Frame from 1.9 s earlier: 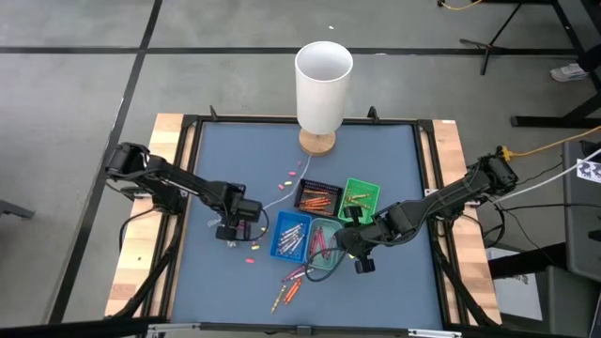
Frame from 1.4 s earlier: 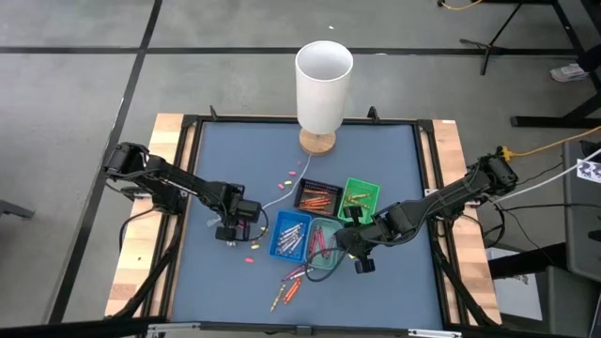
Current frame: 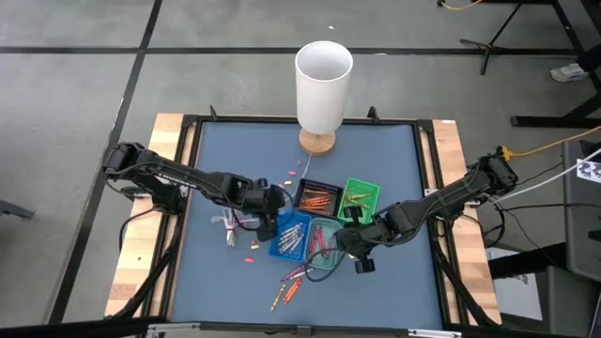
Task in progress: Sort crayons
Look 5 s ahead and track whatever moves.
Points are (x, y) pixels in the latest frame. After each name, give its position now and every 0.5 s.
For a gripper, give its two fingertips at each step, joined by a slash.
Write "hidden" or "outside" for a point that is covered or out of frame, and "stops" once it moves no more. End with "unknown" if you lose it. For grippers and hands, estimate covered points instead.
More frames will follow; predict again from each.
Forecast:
orange crayon: (293, 292) (293, 292) (293, 292) (293, 292) (293, 292) (293, 292) (292, 293) (292, 293) (292, 295) (297, 298) (312, 305)
orange crayon: (292, 289) (292, 289) (292, 289) (292, 289) (292, 289) (292, 289) (292, 290) (291, 290) (291, 291) (294, 293) (301, 298)
robot's left gripper: (278, 214)/(278, 214) (292, 229)/(292, 230) (290, 235)/(290, 241) (283, 270)/(284, 276) (290, 300)/(292, 306) (282, 309)/(284, 315) (278, 301)/(282, 306) (274, 299)/(278, 304) (272, 300)/(274, 304) stops

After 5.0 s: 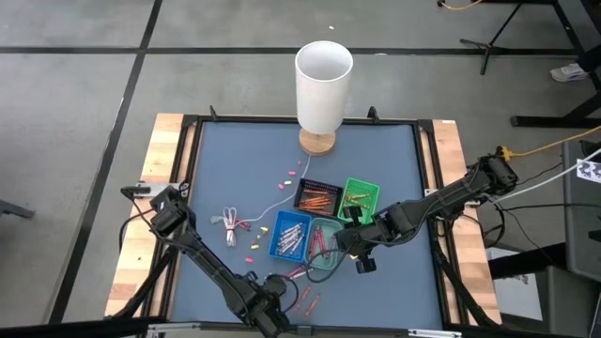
yellow crayon: hidden (284, 298) (300, 291) (321, 252) (359, 197) (361, 206) (357, 209) (356, 211) stops
robot's left gripper: (270, 301)/(271, 302) (274, 305)/(275, 306) (291, 296)/(291, 297) (318, 267)/(318, 268) (352, 212)/(352, 213) (363, 192)/(363, 192) (362, 185)/(363, 190) (351, 191)/(353, 196) (309, 225)/(309, 231) (281, 270)/(281, 277) (277, 291)/(276, 298)
robot's right gripper: (343, 248)/(341, 239) (351, 243)/(349, 235) (363, 238)/(361, 230) (373, 233)/(371, 225) (382, 233)/(380, 224) (383, 236)/(381, 228) (380, 237)/(378, 229) (373, 240)/(372, 232) (356, 248)/(354, 240) (348, 285)/(344, 276) (341, 300)/(338, 291)

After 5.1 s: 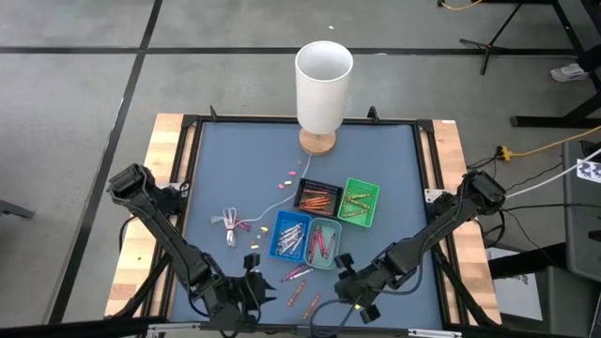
robot's right gripper: (340, 301)/(336, 292) (330, 311)/(326, 302) (321, 317)/(317, 308) (315, 312)/(311, 304) (317, 307)/(313, 299) (317, 304)/(313, 297) (316, 303)/(314, 297) (315, 300)/(315, 300) (317, 301)/(317, 300) (327, 276)/(327, 275) (327, 238)/(327, 236)

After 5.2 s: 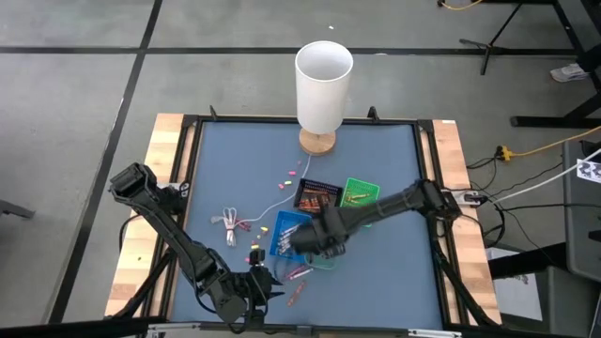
robot's left gripper: (284, 286)/(284, 293) (284, 286)/(284, 293) (284, 286)/(284, 293) (286, 288)/(286, 295) (308, 299)/(308, 310) (308, 300)/(308, 310) (298, 296)/(300, 304) (299, 290)/(301, 298) (296, 287)/(297, 295) (291, 285)/(293, 293) (296, 291)/(298, 299)
robot's right gripper: (323, 220)/(323, 219) (323, 196)/(323, 194) (323, 195)/(324, 189) (327, 195)/(327, 188) (341, 211)/(339, 202) (352, 230)/(350, 221) (346, 246)/(344, 238) (342, 263)/(339, 255) (339, 268)/(336, 259) stops

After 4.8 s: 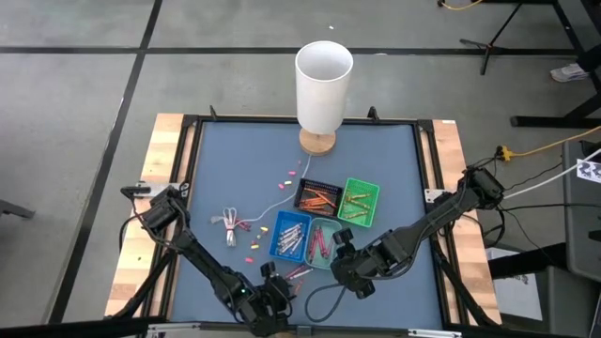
orange crayon: (296, 293) (296, 294) (298, 297) (301, 301) (303, 300) (303, 300) (304, 296) (318, 263) (328, 218) (323, 201) (320, 199)
robot's left gripper: (294, 288)/(296, 296) (298, 294)/(300, 303) (297, 296)/(298, 305) (295, 296)/(296, 305) (296, 299)/(296, 302) (296, 301)/(296, 301) (300, 300)/(300, 301) (316, 268)/(316, 269) (327, 218)/(327, 218) (319, 200)/(320, 202) (319, 200)/(321, 206)
robot's right gripper: (338, 269)/(335, 261) (338, 269)/(335, 261) (338, 269)/(334, 261) (338, 269)/(334, 261) (337, 269)/(334, 261) (337, 269)/(334, 261) (338, 270)/(335, 261) (345, 270)/(342, 261) (353, 288)/(350, 279) (357, 296)/(355, 286) (355, 297)/(353, 287)

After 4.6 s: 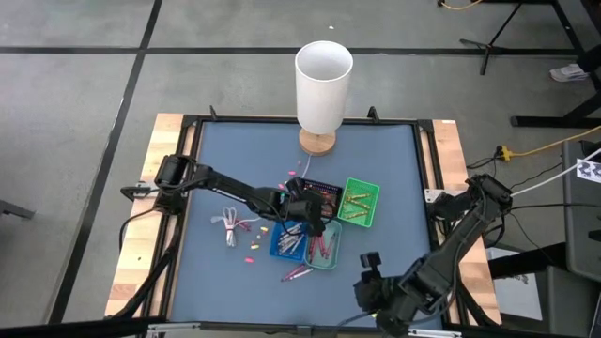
white crayon: (300, 274) (300, 274) (300, 274) (300, 274) (300, 274) (301, 275) (303, 279) (304, 282) stops
pink crayon: (293, 273) (293, 273) (293, 273) (293, 273) (293, 273) (290, 271) (279, 263) (281, 264) hidden hidden hidden
robot's left gripper: (319, 200)/(320, 202) (319, 202)/(322, 208) (320, 226)/(321, 232) (297, 290)/(296, 298) (291, 291)/(291, 298) (287, 281)/(287, 287) (286, 281)/(287, 288) (293, 287)/(294, 293) (299, 284)/(301, 290) stops

